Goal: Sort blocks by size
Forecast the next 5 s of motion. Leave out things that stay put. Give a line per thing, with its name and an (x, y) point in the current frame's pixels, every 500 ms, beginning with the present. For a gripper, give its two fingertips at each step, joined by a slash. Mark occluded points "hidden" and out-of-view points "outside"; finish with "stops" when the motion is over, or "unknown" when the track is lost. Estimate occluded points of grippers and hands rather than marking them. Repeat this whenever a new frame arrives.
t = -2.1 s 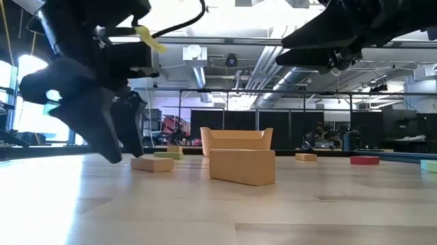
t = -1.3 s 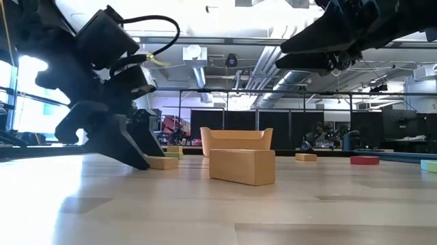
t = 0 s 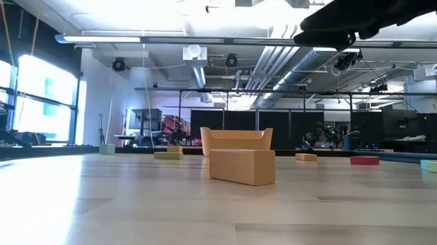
large tan block: (242, 167) (242, 167) (242, 167) (242, 167) (242, 167) (243, 166) (243, 157) (234, 119) (218, 115) (226, 141) (226, 141)
robot's left gripper: outside outside (42, 29)/(43, 13) (125, 101)/(125, 97) (224, 84)/(218, 76) (250, 121)/(224, 122) (258, 167)/(243, 176) (230, 106)/(232, 106) (216, 118)/(218, 119) (221, 130)/(227, 132) (200, 96)/(208, 93)
robot's right gripper: (300, 26)/(294, 39) (302, 20)/(294, 33) (305, 25)/(295, 37) (304, 26)/(296, 42) (303, 24)/(296, 42) (302, 25)/(296, 44) (303, 28)/(297, 46) (314, 38)/(307, 51) (290, 74)/(292, 77) (284, 82)/(288, 83) (294, 68)/(294, 78)

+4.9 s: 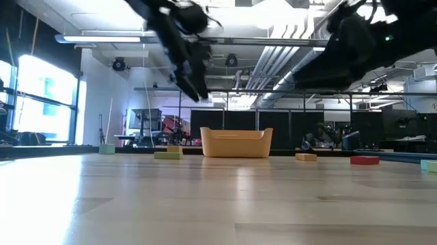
chunky tan block: (175, 151) (175, 151) (175, 151) (173, 151) (171, 151) (172, 151) (178, 152) (195, 148) (215, 129) (236, 110) (291, 76)
flat lime green block: (168, 156) (168, 156) (168, 156) (167, 156) (167, 156) (164, 156) (159, 156) stops
robot's left gripper: (199, 105)/(206, 103) (197, 82)/(203, 71) (179, 109)/(188, 103) (168, 130)/(180, 131) (168, 142)/(181, 141) (168, 154)/(180, 153) (169, 153)/(173, 153) (185, 152)/(187, 150) (229, 118)/(227, 111) (238, 110)/(236, 103) (238, 115)/(235, 102)
robot's right gripper: (292, 78)/(294, 87) (318, 106)/(328, 107) (278, 75)/(280, 88) (285, 62)/(283, 76) (290, 77)/(289, 89) (294, 75)/(292, 87) (295, 76)/(292, 85) (300, 65)/(290, 74) (271, 103)/(258, 85) (246, 119)/(231, 96) (242, 117)/(237, 107)

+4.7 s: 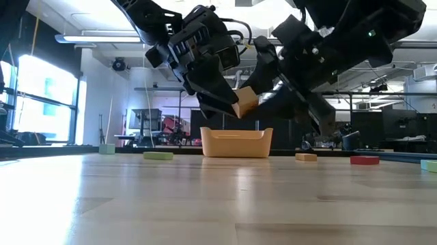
chunky tan block: (244, 102) (322, 58) (369, 32) hidden hidden hidden hidden hidden hidden hidden hidden
flat red block: (365, 161) (365, 161) (365, 161) (365, 161) (365, 161) (360, 161) (355, 161) (295, 161) (152, 163) stops
robot's left gripper: (238, 111)/(236, 104) (234, 126)/(235, 113) (241, 123)/(241, 112) (269, 93)/(268, 79) (268, 94)/(267, 80) (268, 96)/(268, 84) (266, 98)/(265, 87) (241, 91)/(244, 92) (204, 120)/(199, 121) (180, 133)/(155, 136) (168, 166)/(138, 172)
robot's right gripper: (242, 119)/(233, 102) (271, 113)/(265, 105) outside outside outside (435, 116)/outside (345, 148)/(358, 148) (296, 134)/(302, 140) (280, 111)/(283, 115) (277, 108)/(280, 111) (278, 108)/(280, 112)

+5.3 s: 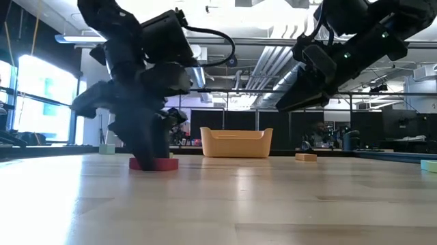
flat red block: (154, 164) (87, 73) hidden hidden hidden hidden hidden hidden hidden hidden hidden
chunky pale green block: (106, 149) (106, 149) (106, 149) (106, 149) (106, 149) (106, 149) (107, 149) (120, 141) (139, 128) (181, 96) (222, 58)
robot's left gripper: (160, 175)/(150, 176) (95, 81)/(92, 79) outside (54, 69)/(76, 61) (109, 92)/(123, 95) (104, 136)/(120, 138) (108, 146)/(122, 150) (109, 148)/(119, 150) (132, 148)/(136, 148) (175, 92)/(179, 90) (231, 43)/(230, 35)
robot's right gripper: (277, 107)/(279, 111) (273, 101)/(274, 104) (267, 91)/(268, 94) (268, 91)/(268, 94) (268, 91)/(268, 94) (268, 91)/(268, 95) (268, 91)/(268, 95) (268, 91)/(269, 95) (276, 86)/(273, 89) (260, 67)/(261, 66) (265, 44)/(261, 36)

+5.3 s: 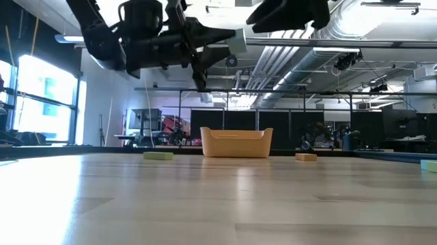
chunky pale green block: (236, 42) (237, 38) (302, 25) (400, 4) hidden hidden hidden hidden hidden hidden hidden
flat teal block: (431, 165) (431, 165) (431, 165) (431, 165) (431, 165) (431, 165) (431, 165) (399, 164) (339, 163) (279, 163) (231, 162)
long lime green block: (434, 167) (434, 167) (434, 167) (434, 167) (434, 167) (434, 167) (434, 167) (416, 167) (388, 167) (360, 167) (338, 167)
robot's left gripper: (237, 47)/(235, 38) (236, 41)/(235, 32) (238, 47)/(234, 28) (241, 46)/(238, 28) (242, 43)/(239, 23) (242, 43)/(240, 24) (243, 46)/(242, 28) (241, 61)/(244, 47) (239, 72)/(242, 58) (222, 118)/(217, 118) (236, 155)/(234, 159)
robot's right gripper: (254, 29)/(248, 21) (233, 40)/(231, 31) (261, 44)/(257, 42) outside outside outside (423, 138)/(436, 133) (402, 166)/(414, 165) (290, 111)/(296, 114) (270, 77)/(273, 83) (270, 77)/(273, 83)

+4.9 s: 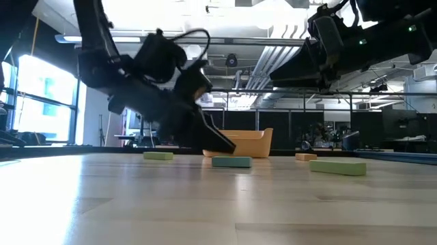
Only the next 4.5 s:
flat teal block: (231, 162) (227, 148) (175, 84) (44, 49) hidden hidden hidden hidden hidden hidden
robot's left gripper: (235, 146)/(233, 149) (240, 170)/(239, 173) (210, 69)/(209, 66) outside outside outside (107, 75)/(121, 76) (162, 120)/(167, 121) (164, 145)/(155, 147) (157, 168)/(150, 169)
robot's right gripper: (270, 77)/(273, 83) (270, 78)/(273, 84) (270, 77)/(273, 83) (259, 53)/(260, 61) (257, 50)/(258, 59) (258, 49)/(257, 58) (262, 38)/(260, 46) (264, 53)/(262, 62) (271, 50)/(268, 59) (274, 46)/(270, 57)

